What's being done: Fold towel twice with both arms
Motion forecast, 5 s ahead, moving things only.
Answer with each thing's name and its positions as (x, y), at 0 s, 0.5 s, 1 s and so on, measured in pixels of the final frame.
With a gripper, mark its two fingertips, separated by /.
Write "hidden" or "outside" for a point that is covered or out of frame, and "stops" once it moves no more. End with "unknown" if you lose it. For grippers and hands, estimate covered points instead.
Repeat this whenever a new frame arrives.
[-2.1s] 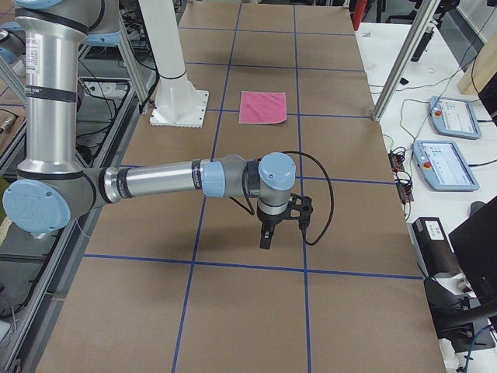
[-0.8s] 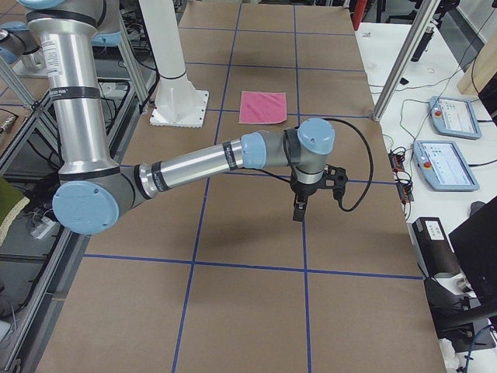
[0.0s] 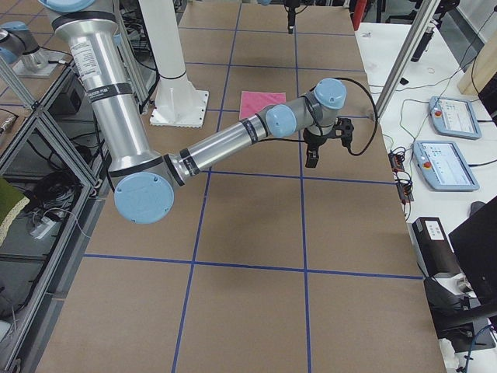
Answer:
robot's left gripper: (287, 28)/(288, 32) (270, 59)/(274, 63) (255, 75)/(259, 81) (246, 84)/(249, 90) (244, 87)/(247, 94) (243, 88)/(246, 95) (243, 89)/(246, 95) (243, 90)/(246, 95) stops
robot's right gripper: (308, 143)/(308, 165) (297, 124)/(293, 144) (278, 113)/(273, 131) (270, 106)/(265, 124) (268, 105)/(263, 123) (267, 105)/(263, 123) (267, 105)/(263, 123) (267, 105)/(262, 123) (267, 105)/(262, 123) (263, 107)/(259, 124) (256, 105)/(251, 122)

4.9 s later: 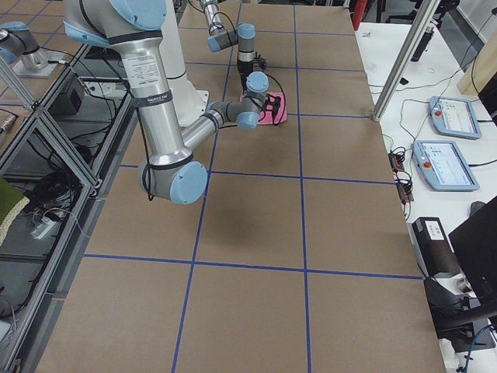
robot's right gripper: (257, 106)/(252, 123) (251, 106)/(247, 122) (248, 108)/(244, 124) (247, 109)/(243, 123) (246, 111)/(243, 124) (245, 112)/(242, 124) (245, 113)/(243, 124) (245, 112)/(243, 121) stops

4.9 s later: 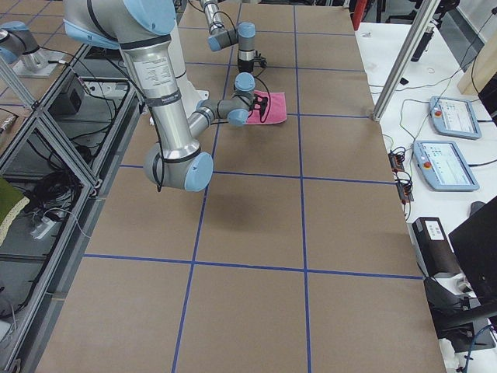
robot's right gripper: (246, 113)/(244, 118) (246, 110)/(243, 123) (246, 110)/(242, 123) (246, 111)/(242, 123) (245, 114)/(243, 122) (245, 114)/(243, 122) (245, 114)/(243, 122) (244, 117)/(244, 118) (244, 117)/(244, 117) (245, 112)/(244, 112) (248, 106)/(248, 107)

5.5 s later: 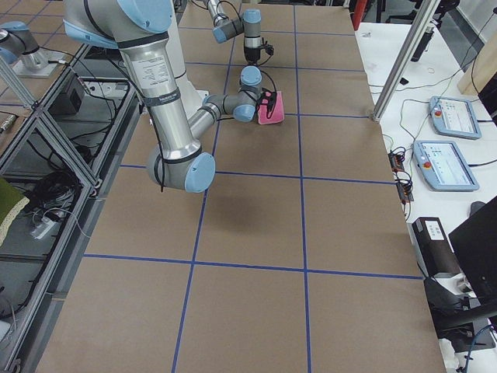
robot's left gripper: (252, 83)/(252, 83) (258, 85)/(258, 85) (264, 87)/(264, 87) (267, 87)/(267, 87) (268, 88)/(268, 88) (268, 88)/(269, 89) (268, 88)/(269, 89) (266, 83)/(272, 89) (266, 84)/(272, 89) (267, 88)/(273, 93) (267, 91)/(274, 96)
robot's right gripper: (255, 109)/(255, 109) (263, 108)/(263, 108) (268, 108)/(268, 108) (274, 109)/(274, 110) (276, 111)/(276, 112) (277, 113)/(277, 113) (277, 112)/(277, 113) (282, 105)/(277, 118) (287, 103)/(281, 119) (291, 103)/(284, 119) (293, 104)/(286, 120)

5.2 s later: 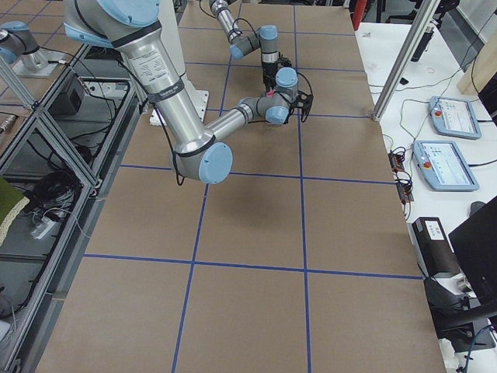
robot's left gripper: (267, 91)/(274, 96) (267, 90)/(273, 95) (266, 89)/(272, 93) (264, 88)/(270, 93) (264, 90)/(270, 95) (264, 92)/(271, 97) (266, 94)/(272, 99) (267, 97)/(274, 103) (268, 99)/(275, 105) (269, 102)/(277, 108) (270, 104)/(278, 109)

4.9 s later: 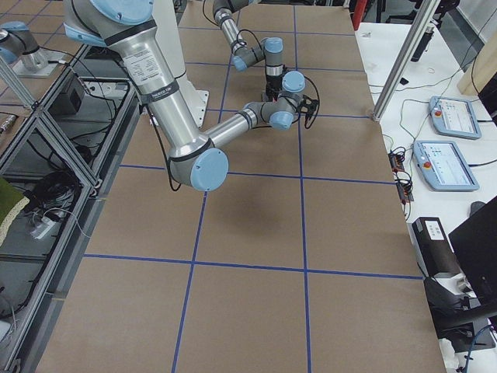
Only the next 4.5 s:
robot's left gripper: (270, 104)/(278, 109) (273, 104)/(280, 109) (278, 105)/(286, 109) (282, 104)/(290, 108) (286, 104)/(294, 108) (291, 99)/(299, 103) (298, 81)/(306, 84) (298, 75)/(305, 78) stops
robot's right gripper: (295, 107)/(287, 123) (294, 107)/(287, 124) (294, 107)/(286, 124) (294, 108)/(286, 124) (293, 108)/(285, 125) (292, 106)/(284, 122) (281, 104)/(272, 119) (274, 108)/(266, 122) (274, 112)/(266, 125) (274, 117)/(269, 125)

